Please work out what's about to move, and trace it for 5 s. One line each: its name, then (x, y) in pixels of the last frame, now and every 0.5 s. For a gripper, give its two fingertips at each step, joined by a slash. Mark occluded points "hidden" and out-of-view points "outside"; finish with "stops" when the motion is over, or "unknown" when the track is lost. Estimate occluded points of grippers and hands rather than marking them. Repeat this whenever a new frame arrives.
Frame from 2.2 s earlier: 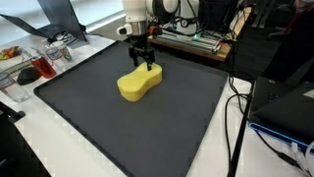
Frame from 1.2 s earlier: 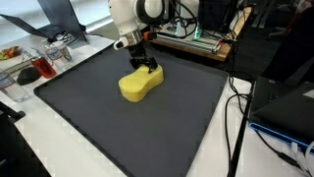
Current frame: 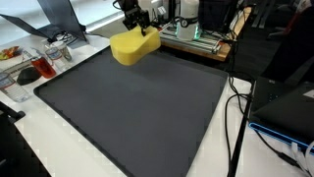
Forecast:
gripper: (142, 39)/(144, 38) outside outside outside outside outside outside outside outside outside outside

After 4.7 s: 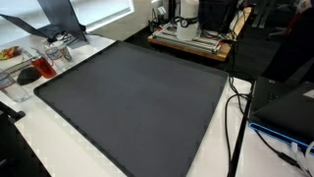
gripper: outside outside outside outside outside outside outside outside outside (159, 9)/(177, 7) (167, 26)/(183, 26)

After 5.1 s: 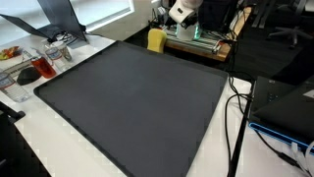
gripper: (168, 27)/(184, 27) (173, 33)/(187, 33) (168, 36)/(183, 33) (154, 33)/(167, 28) (143, 30)/(156, 25) (143, 30)/(155, 26) (138, 30)/(146, 26) (136, 29)/(141, 27) (138, 29)/(140, 26) (139, 28)/(140, 24) (141, 29)/(142, 25)

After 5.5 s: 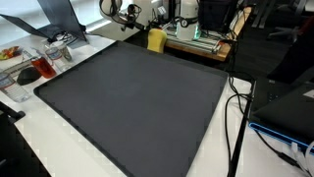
yellow sponge: (156, 45) (157, 45) (158, 45) (155, 38) (151, 30) (144, 19) (136, 8) hidden hidden hidden hidden
gripper: (149, 30)/(150, 30) (154, 34)/(154, 36) (155, 35)/(156, 36) (155, 32)/(155, 32) (150, 21)/(151, 21) (144, 6)/(144, 6) outside outside outside outside outside

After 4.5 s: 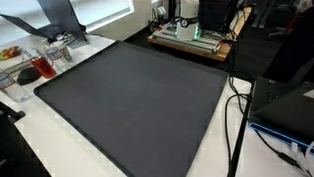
yellow sponge: hidden hidden hidden (129, 49) (125, 58) (123, 60) (127, 58) stops

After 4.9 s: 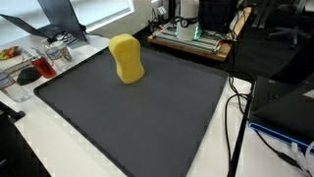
gripper: outside outside outside/(172, 16) (155, 27)/(175, 38) (163, 54)/(179, 59) (165, 70)/(182, 73) (159, 62)/(179, 64) (140, 31)/(166, 37) (116, 2)/(140, 11) outside/(126, 1) outside/(125, 0)

